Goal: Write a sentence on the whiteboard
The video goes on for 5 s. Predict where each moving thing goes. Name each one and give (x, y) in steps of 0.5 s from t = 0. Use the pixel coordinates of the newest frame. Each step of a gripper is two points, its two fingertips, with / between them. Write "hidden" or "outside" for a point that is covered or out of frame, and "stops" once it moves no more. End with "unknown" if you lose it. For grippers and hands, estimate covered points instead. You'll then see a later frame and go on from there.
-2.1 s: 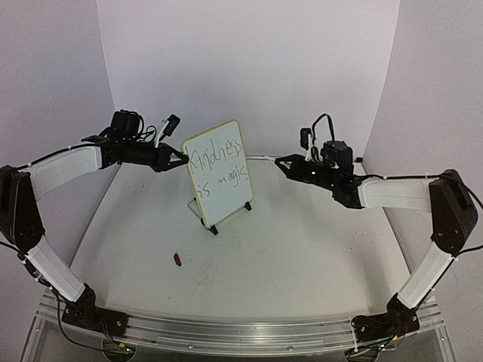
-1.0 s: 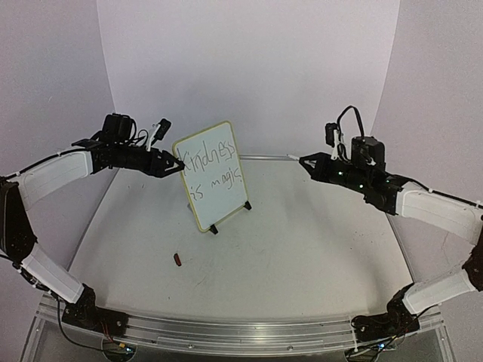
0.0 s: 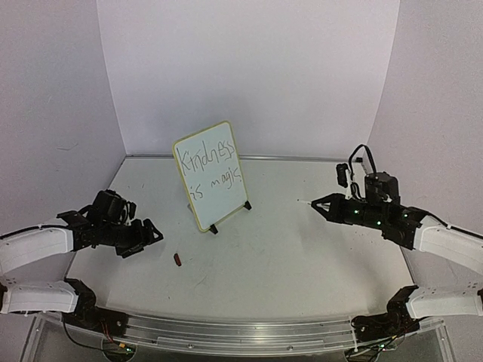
white marker pen: (318, 205) (315, 211) (315, 213) (315, 213) (315, 214) (315, 213) (316, 213) (316, 214) (314, 218) (303, 228) (287, 237)
red marker cap: (177, 259) (179, 259) (181, 259) hidden (181, 255) hidden hidden hidden hidden hidden (216, 257)
left gripper: (157, 241)/(163, 238) (175, 258)/(182, 254) (185, 259)/(194, 253) (186, 256)/(197, 249) (184, 254)/(193, 248) (181, 260)/(188, 255) (179, 263)/(185, 258) (178, 263)/(184, 260) (179, 265)/(184, 262) (188, 269)/(192, 265) (212, 265)/(213, 261)
right gripper: (310, 205)/(311, 202) (308, 211)/(309, 208) (308, 213)/(309, 210) (308, 213)/(308, 210) (307, 214)/(308, 211) (308, 213)/(309, 210) (308, 213)/(309, 210) (308, 214)/(309, 211) (306, 218)/(307, 215) (297, 229)/(297, 225) (285, 240)/(284, 236)

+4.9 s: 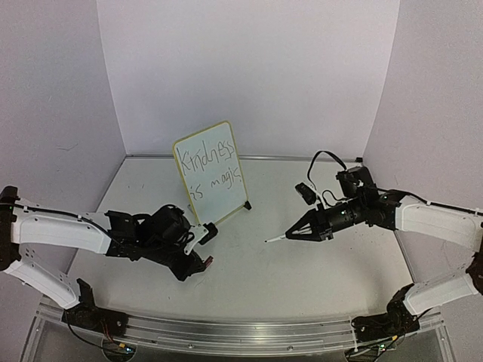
white marker pen: (288, 235) (283, 242) (273, 246) (269, 247) (266, 247) (265, 249) (264, 250) (259, 253) (254, 255) (250, 256) (248, 258)
red marker cap: (208, 262) (233, 249) (236, 259) (237, 261) (238, 264) (238, 265) (238, 265) (238, 267) (234, 267) (231, 268) (229, 271)
left gripper: (205, 269)/(206, 265) (228, 256)/(230, 252) (230, 266)/(231, 262) (231, 268)/(232, 264) (231, 271)/(233, 267) (232, 271)/(233, 268) (231, 272)/(233, 268) (232, 274)/(233, 270) (228, 275)/(229, 271) (225, 275)/(226, 271) (223, 278)/(225, 274)
right gripper: (286, 238)/(285, 234) (282, 245)/(281, 240) (273, 248)/(271, 244) (268, 249)/(266, 244) (266, 249)/(263, 245) (264, 252)/(261, 247) (263, 253)/(260, 249) (259, 256)/(257, 251) (251, 259)/(249, 255) (245, 262)/(243, 257) (244, 264)/(242, 259)

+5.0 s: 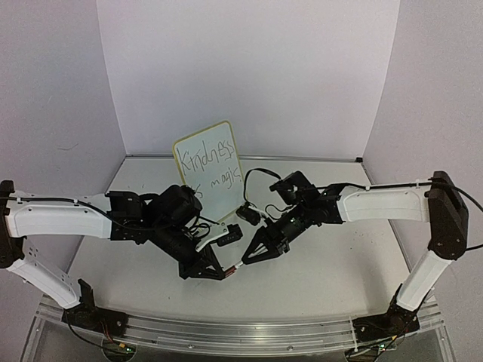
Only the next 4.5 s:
white marker pen: (248, 258) (248, 257) (248, 257) (250, 250) (258, 229) (217, 253) (183, 274) stops
red marker cap: (229, 271) (229, 270) (229, 271) (232, 261) (239, 236) (200, 258) (162, 270) stops
left gripper: (223, 278)/(225, 275) (223, 278)/(225, 274) (223, 278)/(224, 275) (212, 263)/(214, 259) (189, 225)/(191, 221) (154, 198)/(155, 195) (150, 194)/(152, 190) (133, 192)/(138, 186) (118, 186)/(123, 180) (115, 187)/(118, 179)
right gripper: (244, 264)/(241, 259) (243, 263)/(241, 259) (243, 264)/(241, 259) (246, 255)/(244, 251) (254, 233)/(253, 228) (210, 258)/(208, 253) (180, 262)/(174, 256) (237, 243)/(226, 231) (319, 204)/(313, 193) (352, 201)/(347, 180)

